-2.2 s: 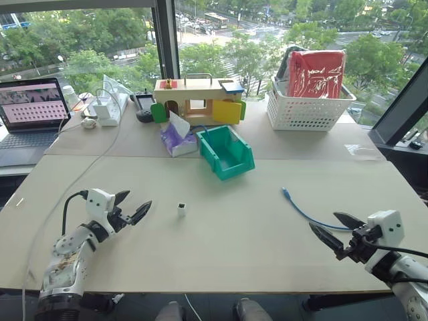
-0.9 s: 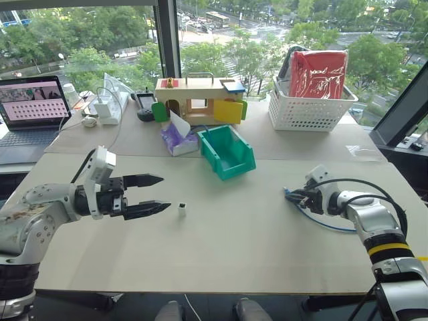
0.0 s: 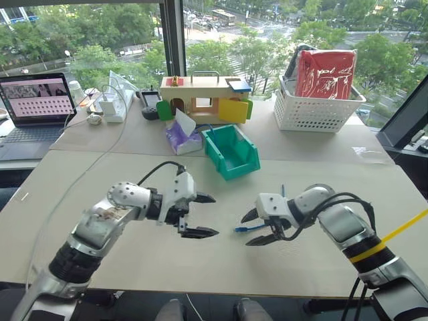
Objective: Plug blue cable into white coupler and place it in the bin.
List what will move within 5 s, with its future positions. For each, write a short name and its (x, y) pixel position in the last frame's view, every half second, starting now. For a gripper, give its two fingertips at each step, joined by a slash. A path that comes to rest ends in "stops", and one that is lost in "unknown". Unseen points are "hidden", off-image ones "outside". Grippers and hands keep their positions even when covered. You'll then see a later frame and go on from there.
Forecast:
blue network cable: (271, 219) (271, 219) (271, 219) (288, 202) (305, 185) (314, 178) (313, 180) (313, 176) (314, 177) (313, 178) (309, 176)
left gripper: (216, 201)/(219, 233) (226, 213)/(233, 242) (235, 224)/(241, 247) (253, 212)/(257, 227) (270, 200)/(273, 207) (280, 196)/(281, 201) (279, 197)/(280, 202) (277, 196)/(278, 201) stops
right gripper: (245, 245)/(241, 222) (271, 240)/(275, 213) (294, 235)/(306, 209) (295, 221)/(303, 205) (296, 208)/(300, 202) (291, 192)/(291, 187) (289, 187)/(286, 178) (288, 189)/(288, 184) (287, 188)/(287, 183) (285, 188)/(284, 184) (281, 190)/(281, 187)

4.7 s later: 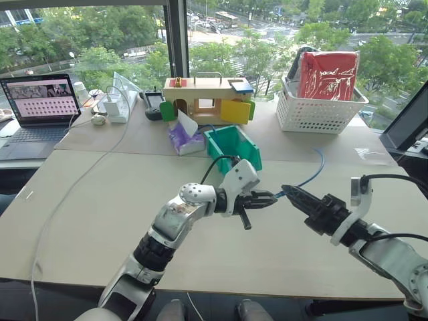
blue network cable: (311, 179) (307, 175) (308, 168) (322, 138) (312, 136) (305, 142) (280, 159) (272, 168) (275, 174) (278, 186) (276, 193)
small white coupler: hidden hidden hidden (186, 209) (186, 209) (186, 209) (188, 208) (188, 207) (199, 211) (224, 221) (239, 227)
left gripper: (276, 196)/(278, 200) (275, 193)/(277, 198) (270, 195)/(276, 205) (224, 215)/(227, 243) (160, 221)/(174, 240) (164, 209)/(187, 219) (174, 202)/(198, 210) (182, 202)/(196, 206) (197, 207)/(205, 211) (223, 218)/(229, 225) (240, 224)/(244, 233)
right gripper: (283, 189)/(282, 185) (280, 191)/(281, 189) (284, 183)/(285, 180) (295, 152)/(296, 149) (287, 155)/(288, 152) (278, 164)/(279, 161) (266, 202)/(267, 198) (264, 219)/(265, 215) (264, 218)/(266, 214) (259, 215)/(261, 212) (253, 216)/(256, 213)

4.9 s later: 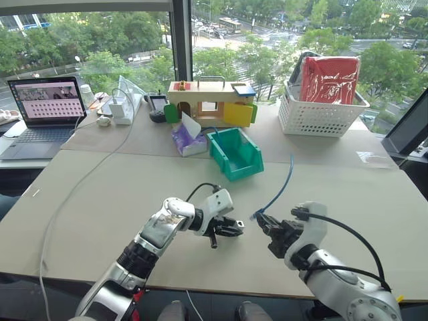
blue network cable: (279, 193) (264, 196) (266, 195) (263, 194) (259, 192) (257, 191) (255, 192) (255, 194) (254, 190) (255, 154) (256, 119)
small white coupler: (239, 227) (240, 227) (240, 227) (240, 227) (239, 227) (240, 229) (240, 231) (240, 234) (241, 228) (243, 194) (244, 160)
left gripper: (239, 224)/(243, 233) (240, 224)/(244, 233) (240, 224)/(244, 232) (240, 224)/(244, 232) (239, 224)/(244, 232) (240, 226)/(245, 233) (241, 229)/(245, 235) (241, 232)/(246, 238) (237, 231)/(244, 239) (217, 219)/(228, 230) (197, 207)/(212, 221)
right gripper: (255, 215)/(258, 212) (244, 219)/(247, 215) (245, 218)/(247, 215) (244, 218)/(247, 215) (243, 218)/(246, 215) (242, 220)/(245, 217) (243, 223)/(245, 220) (243, 227)/(246, 223) (244, 222)/(246, 218) (245, 186)/(248, 183) (247, 151)/(250, 147)

